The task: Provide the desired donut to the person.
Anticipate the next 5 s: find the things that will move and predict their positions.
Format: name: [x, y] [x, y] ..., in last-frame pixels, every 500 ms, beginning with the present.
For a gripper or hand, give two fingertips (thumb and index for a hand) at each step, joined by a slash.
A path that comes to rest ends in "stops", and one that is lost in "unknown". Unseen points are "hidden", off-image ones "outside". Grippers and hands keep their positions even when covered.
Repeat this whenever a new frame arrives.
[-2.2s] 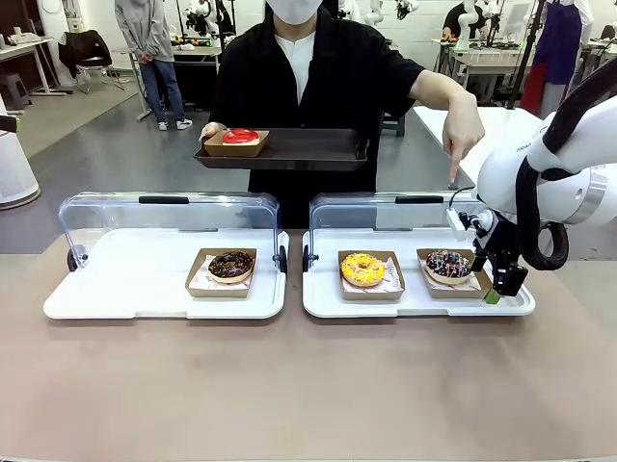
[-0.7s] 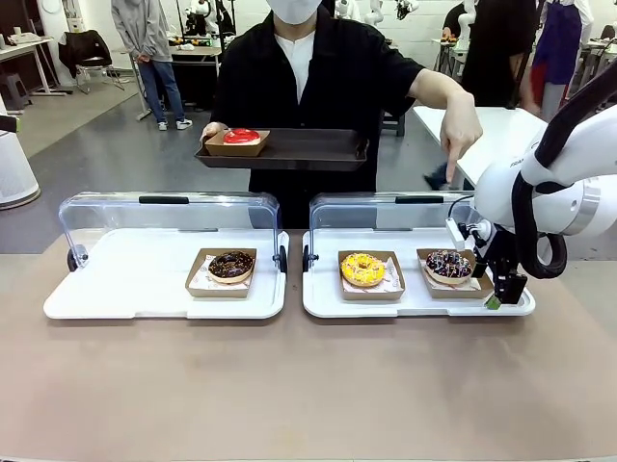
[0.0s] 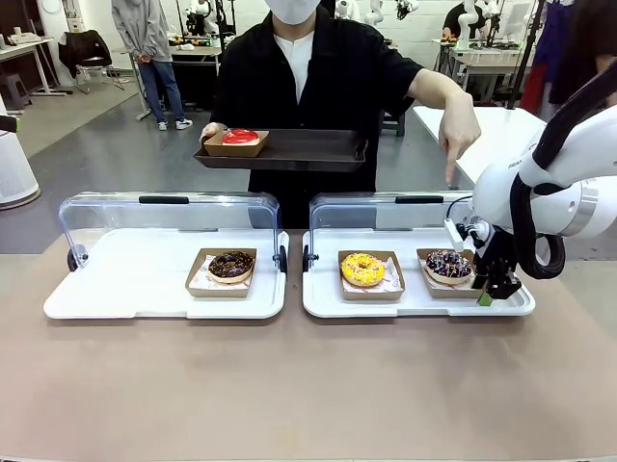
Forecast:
sprinkled chocolate donut in box: [453, 272] [453, 273] [455, 278] [470, 269] [503, 241] [494, 177] [476, 148] [471, 146] [472, 144] [445, 144] [398, 147]
red glazed donut in box: [237, 142] [236, 142] [237, 141] [238, 141] [239, 142] [242, 145] [241, 154] [238, 169] [238, 174] stops
dark brown serving tray: [282, 150] [281, 149] [281, 149] [282, 148] [284, 149] [289, 152] [293, 162] [296, 178] [297, 181] stops
hand on the left: [207, 134]/[202, 144] [206, 134]/[202, 144] [206, 133]/[202, 143] [207, 132]/[203, 143] [209, 133]/[205, 143] [210, 135]/[207, 148] [209, 142]/[202, 155] [207, 154]/[197, 165] [203, 158]/[196, 170] stops
hand on the right: [443, 152]/[448, 185] [442, 152]/[448, 185] [443, 152]/[449, 185] [440, 139]/[446, 164] [430, 106]/[439, 112] [375, 136]/[376, 159] [376, 143]/[379, 165] [385, 157]/[391, 181] [388, 160]/[393, 185] [391, 160]/[395, 187] [393, 159]/[396, 188]
robot's right gripper: [478, 296]/[480, 299] [479, 297]/[479, 298] [479, 295]/[479, 295] [504, 297]/[504, 297] [551, 266]/[552, 267] [543, 185]/[544, 186] [510, 155]/[511, 156] [507, 154]/[507, 154] [507, 152]/[508, 153] [506, 153]/[507, 153] [443, 155]/[443, 156]

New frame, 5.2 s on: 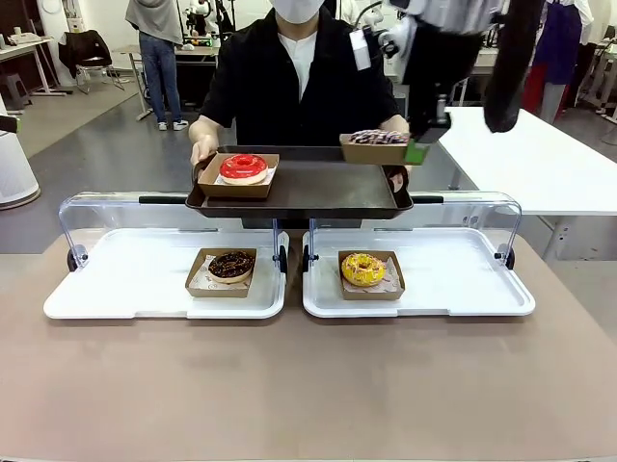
sprinkled chocolate donut in box: [380, 148] [362, 160] [354, 168] [353, 174] [353, 176] [352, 177] [351, 178] [350, 177] [358, 165] [385, 149] [421, 130]
red glazed donut in box: [239, 175] [237, 174] [237, 173] [236, 172] [236, 172] [235, 173] [234, 174] [233, 174] [247, 163] [294, 152] [362, 141]
dark brown serving tray: [299, 183] [298, 181] [296, 180] [296, 180] [295, 180] [295, 180] [294, 181] [292, 181] [305, 170] [343, 156] [395, 140]
hand on the left: [202, 158]/[197, 169] [202, 157]/[196, 168] [201, 156]/[195, 168] [201, 156]/[195, 167] [200, 155]/[194, 167] [198, 156]/[193, 167] [196, 157]/[192, 168] [195, 157]/[190, 168] [211, 147]/[204, 163] [259, 141]/[260, 160] [332, 137]/[339, 154]
hand on the right: [394, 159]/[396, 189] [393, 158]/[396, 186] [393, 156]/[395, 184] [393, 156]/[394, 183] [393, 156]/[394, 182] [392, 156]/[393, 180] [390, 155]/[392, 179] [389, 155]/[390, 180] [389, 146]/[395, 168] [397, 132]/[412, 145] [408, 116]/[429, 122]
robot's right gripper: [410, 160]/[410, 161] [378, 184]/[378, 184] [374, 180]/[374, 181] [374, 173]/[376, 189] [373, 166]/[377, 187] [375, 165]/[379, 187] [432, 142]/[453, 158] [527, 74]/[557, 85] [547, 107]/[573, 116] [560, 134]/[585, 151] [562, 134]/[585, 152]

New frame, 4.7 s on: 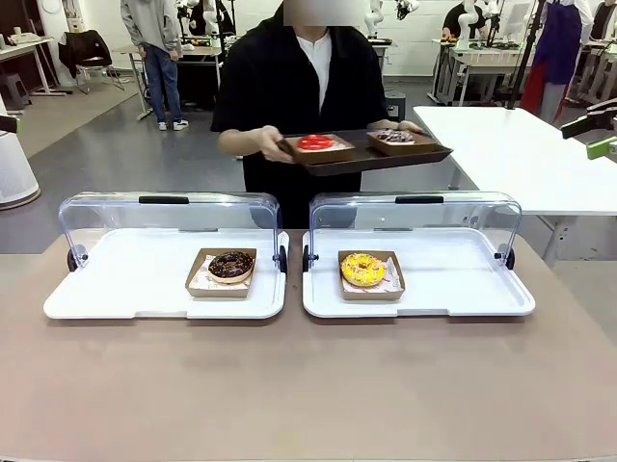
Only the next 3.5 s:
sprinkled chocolate donut in box: [400, 142] [435, 122] [444, 116] [471, 128] [497, 139] [510, 150] stops
red glazed donut in box: [319, 148] [391, 136] [443, 135] [480, 148] [517, 161] [534, 173] stops
dark brown serving tray: [363, 151] [415, 133] [444, 130] [476, 142] [508, 153] [523, 166] stops
hand on the left: [282, 141]/[290, 159] [364, 135]/[371, 151] [431, 139]/[435, 149] [476, 154]/[479, 165] [520, 170]/[523, 180] [540, 182]/[545, 193] stops
hand on the right: [402, 126]/[421, 136] [412, 110]/[434, 114] [416, 106]/[437, 107] [438, 118]/[457, 118] [460, 130]/[478, 129] [471, 140]/[490, 141] stops

